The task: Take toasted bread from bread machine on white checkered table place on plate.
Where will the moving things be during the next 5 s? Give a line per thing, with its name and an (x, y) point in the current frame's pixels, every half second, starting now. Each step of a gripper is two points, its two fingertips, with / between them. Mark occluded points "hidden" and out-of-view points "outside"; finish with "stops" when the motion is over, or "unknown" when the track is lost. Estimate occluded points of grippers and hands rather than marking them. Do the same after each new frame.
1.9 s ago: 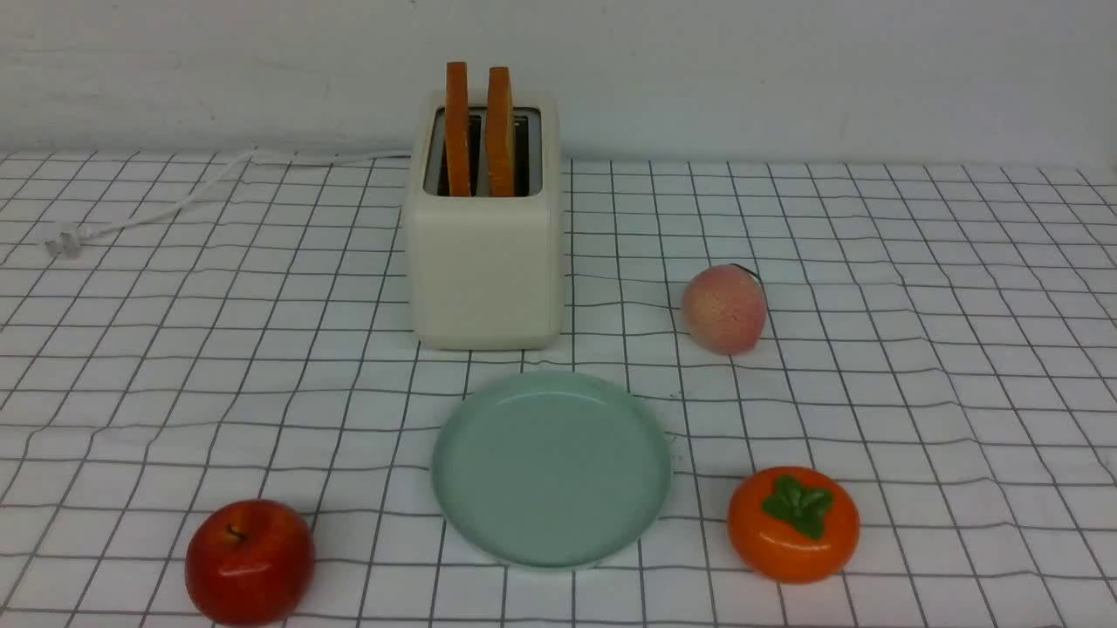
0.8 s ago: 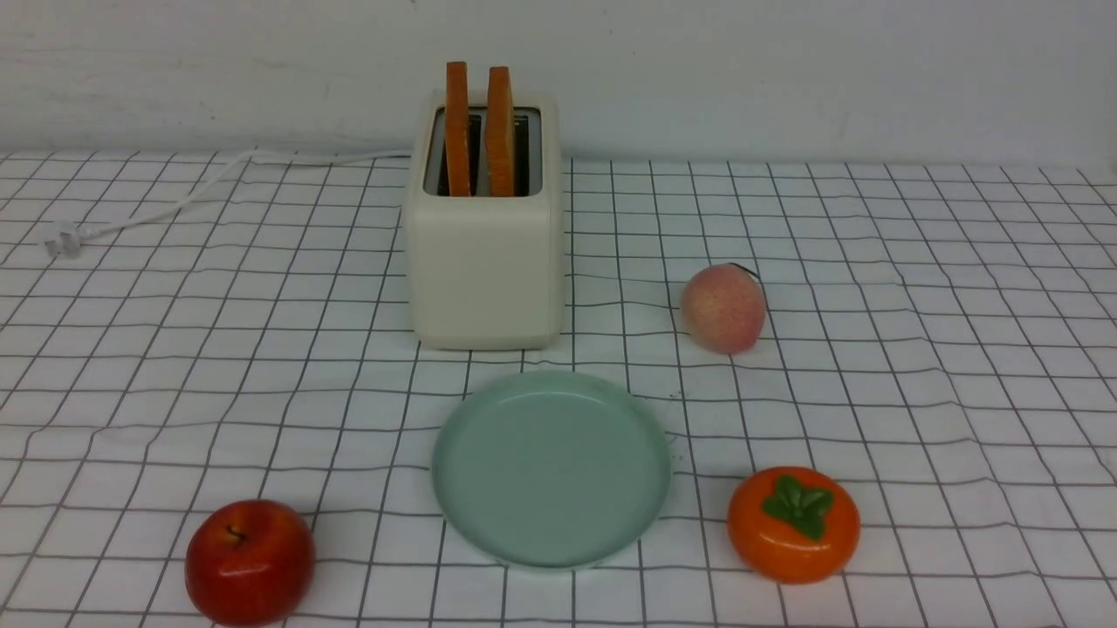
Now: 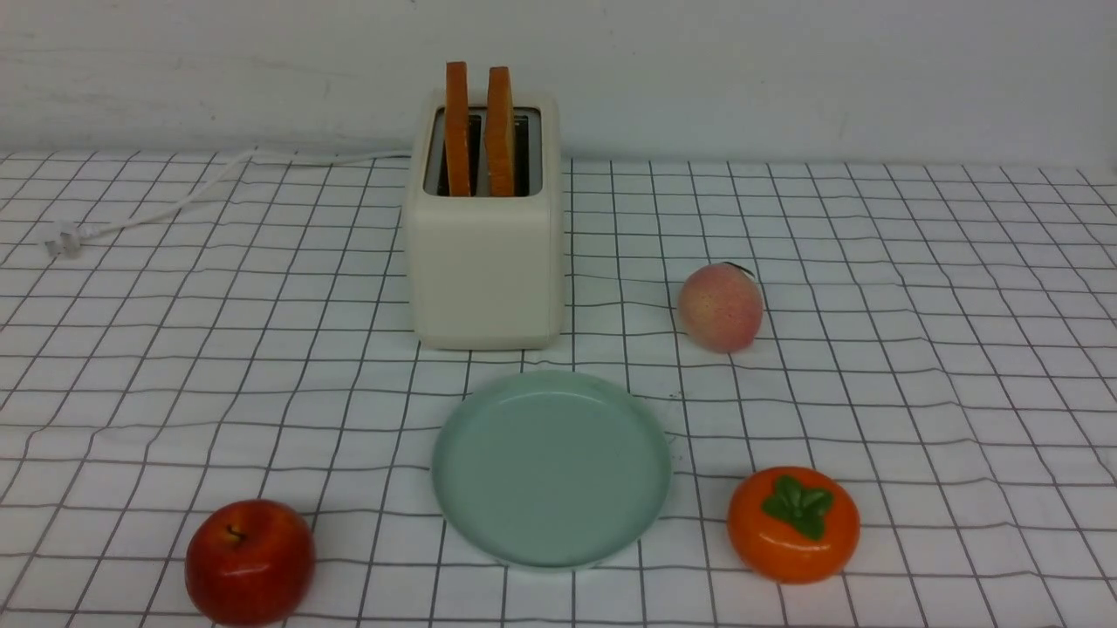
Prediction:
toasted bread slice: (459, 164) (459, 164) (459, 164) (459, 164) (459, 164) (459, 164) (459, 164) (457, 162) (453, 159) (417, 4) (501, 258)
robot's left gripper: outside outside (36, 327)/(36, 327) (215, 245)/(215, 245) (391, 150)/(391, 150) (410, 106)/(462, 99) (428, 101)/(478, 92) (431, 115)/(477, 105) (442, 103)/(452, 101) outside (472, 144)/(484, 141)
robot's right gripper: outside outside outside outside outside (1109, 370)/outside (1103, 382)/(1114, 377) (1101, 382)/(1114, 377) (1100, 383)/(1114, 377) (1101, 372)/(1115, 366) outside

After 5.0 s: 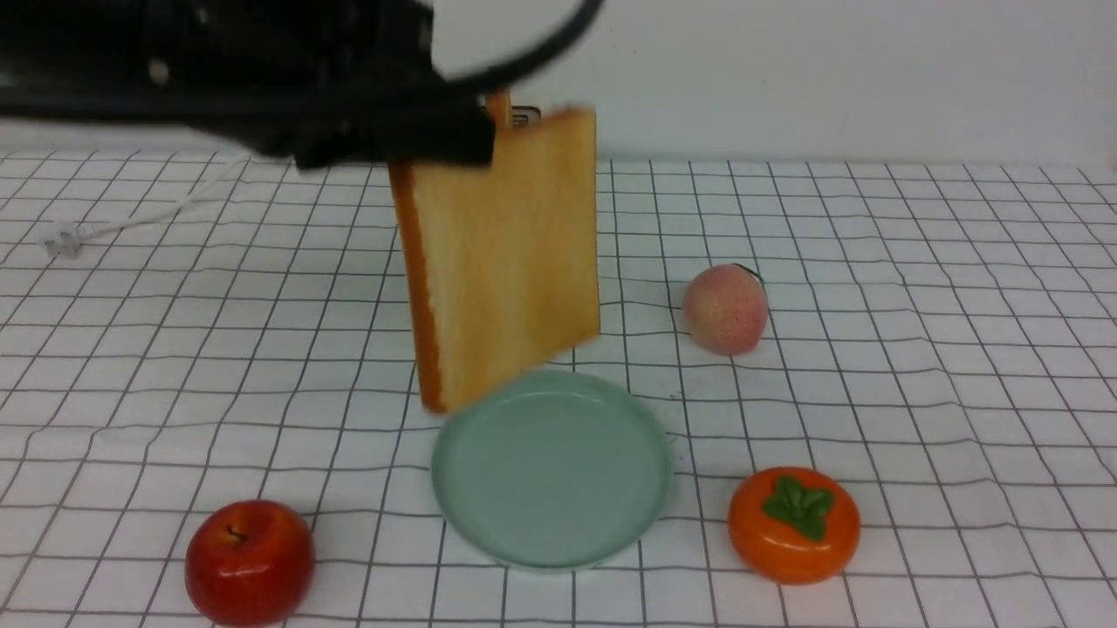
toasted bread slice: (501, 258) (600, 434) (568, 458) (532, 480) stops
toasted bread slice: (501, 166) (501, 166) (501, 166) (501, 166) (501, 166) (505, 166) (511, 166) (512, 163) (501, 152) (512, 160) (519, 137)
robot's left gripper: (472, 144)/(484, 141) (564, 358)/(572, 352) (536, 398)/(545, 394) (480, 358)/(549, 341) (340, 137)/(342, 137) (18, 288)/(18, 288) outside outside outside outside outside
robot's right gripper: outside outside outside outside (1092, 516)/(1095, 514) (682, 317)/(686, 315) (454, 164)/(503, 155) (475, 138)/(544, 125) (458, 91)/(529, 84) (492, 128)/(534, 121) (509, 112)/(526, 109)

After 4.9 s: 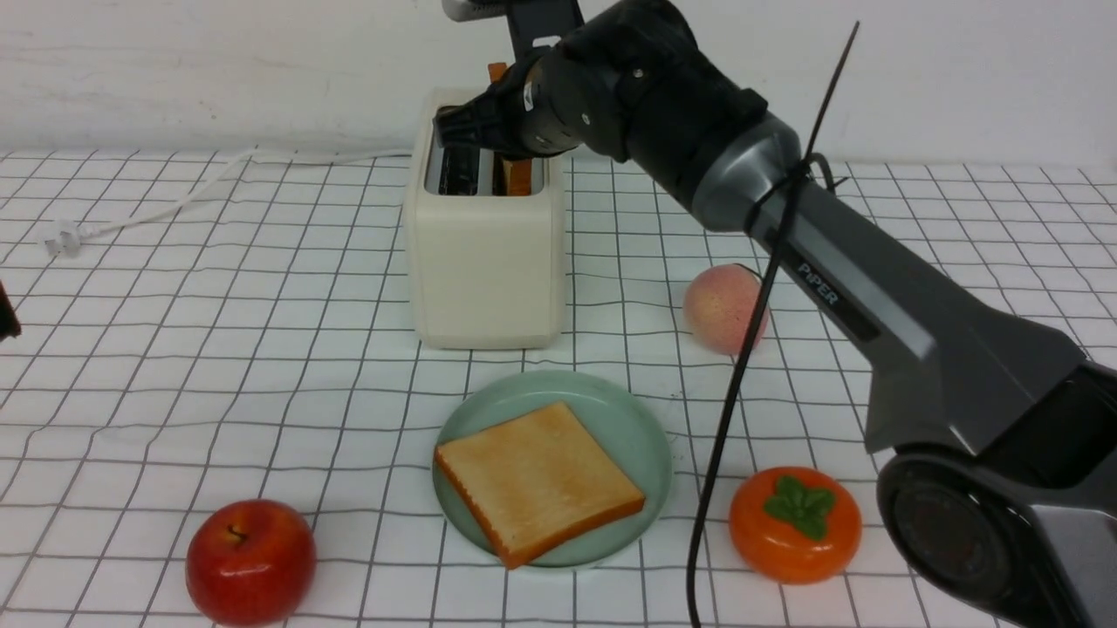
toasted bread slice: (513, 162) (543, 38) (716, 331) (575, 404) (533, 423) (554, 417) (567, 426) stops
robot's left gripper: outside (1, 301)/(1, 301) (42, 396)/(42, 396) (48, 411)/(48, 411) (52, 424)/(52, 424) (54, 431)/(54, 431) (33, 374)/(33, 374) outside (34, 619)/(34, 619) outside outside
robot's right gripper: (507, 125)/(523, 122) outside (719, 264)/(737, 258) (557, 357)/(569, 361) (568, 356)/(595, 365) (604, 387)/(657, 389) (721, 398)/(743, 395) (1104, 461)/(1106, 461) outside outside outside

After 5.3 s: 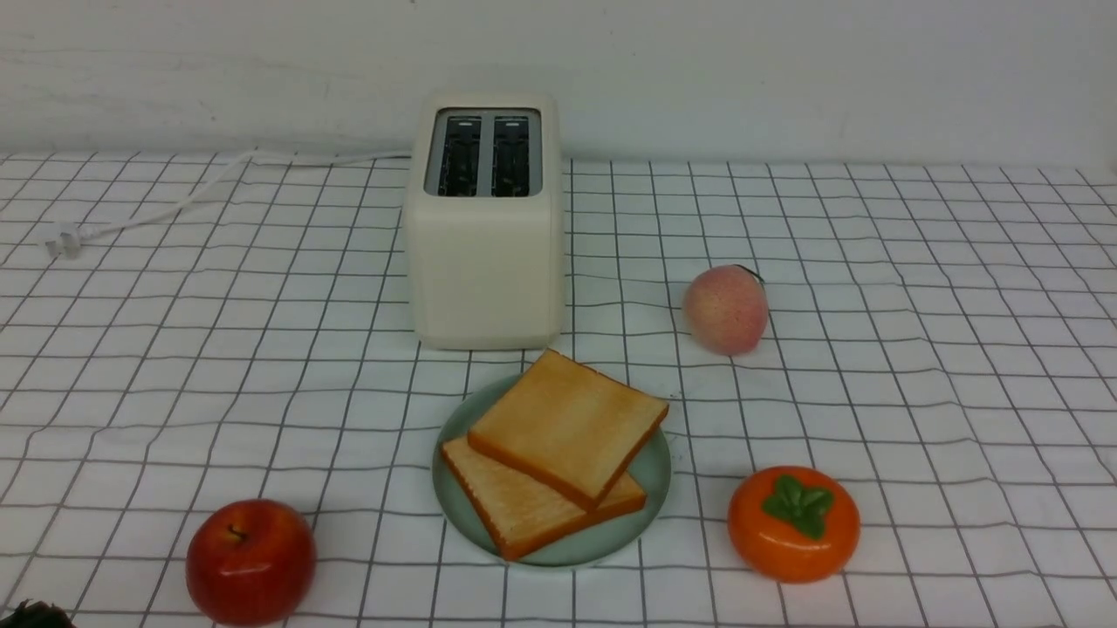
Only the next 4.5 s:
robot's left gripper: outside outside outside outside (43, 624)/outside outside outside stops

